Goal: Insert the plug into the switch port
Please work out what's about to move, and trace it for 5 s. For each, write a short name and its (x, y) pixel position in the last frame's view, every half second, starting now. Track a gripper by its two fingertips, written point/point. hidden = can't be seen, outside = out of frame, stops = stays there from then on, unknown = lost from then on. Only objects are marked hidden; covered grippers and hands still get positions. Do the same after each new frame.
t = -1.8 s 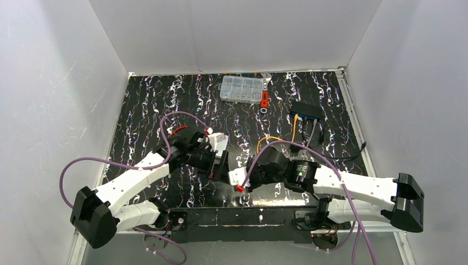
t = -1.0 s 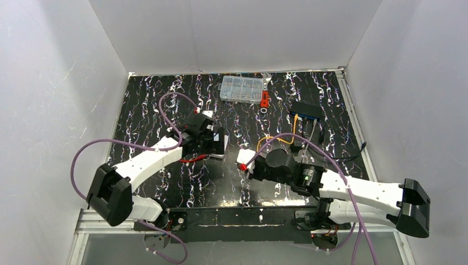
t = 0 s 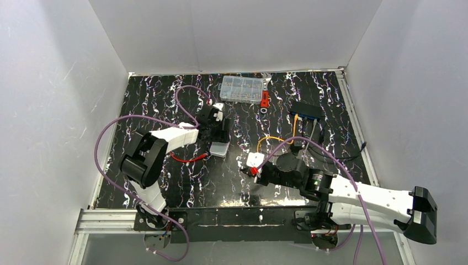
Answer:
small white network switch: (220, 147) (223, 161) (227, 176) (228, 176) (229, 176) (230, 175) (230, 175) (230, 175) (227, 177) (225, 179) (222, 182)
left gripper: (229, 141)/(215, 141) (232, 158)/(219, 156) (235, 175)/(223, 171) (234, 170)/(221, 169) (233, 165)/(219, 167) (227, 177)/(213, 180) (230, 181)/(215, 184) (233, 180)/(217, 187) (229, 178)/(214, 186) (226, 176)/(211, 185) (225, 179)/(208, 184)
right gripper: (241, 171)/(244, 166) (244, 173)/(246, 167) (247, 174)/(249, 168) (248, 175)/(248, 168) (248, 175)/(246, 168) (251, 176)/(246, 170) (253, 176)/(247, 170) (250, 179)/(245, 173) (248, 182)/(244, 176) (246, 185)/(244, 178) (243, 186)/(242, 179)

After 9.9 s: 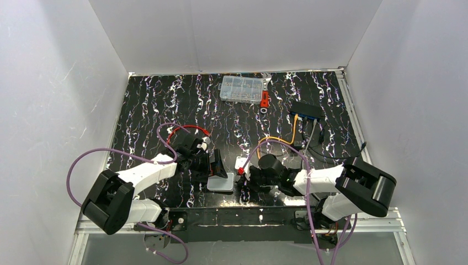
black power plug: (238, 184) (237, 188) (234, 194) (232, 197) (232, 198) (232, 198) hidden hidden hidden hidden (234, 193)
left gripper: (227, 176)/(208, 181) (228, 176)/(210, 180) (229, 176)/(210, 180) (222, 176)/(207, 178) (219, 174)/(205, 176) (217, 173)/(204, 176) (217, 174)/(204, 177) (218, 175)/(205, 178) (220, 176)/(206, 179) (222, 177)/(208, 180) (227, 182)/(212, 183)
right gripper: (238, 188)/(238, 182) (238, 191)/(238, 185) (237, 194)/(238, 187) (241, 195)/(241, 187) (240, 199)/(240, 191) (237, 203)/(236, 196) (231, 203)/(231, 197) (228, 202)/(228, 196) (227, 201)/(227, 194) (226, 199)/(227, 193) (231, 195)/(233, 190)

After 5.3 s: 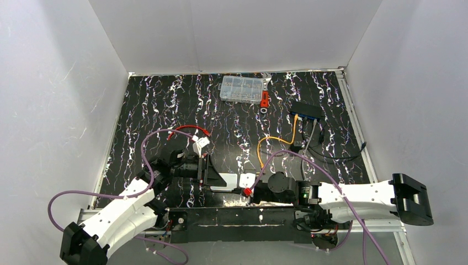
right gripper: (233, 194)/(234, 189) (230, 191)/(231, 186) (227, 188)/(228, 183) (226, 188)/(227, 183) (226, 189)/(228, 181) (225, 190)/(229, 180) (225, 190)/(229, 182) (225, 189)/(228, 183) (226, 189)/(227, 184) (229, 191)/(230, 186) (241, 191)/(241, 185)

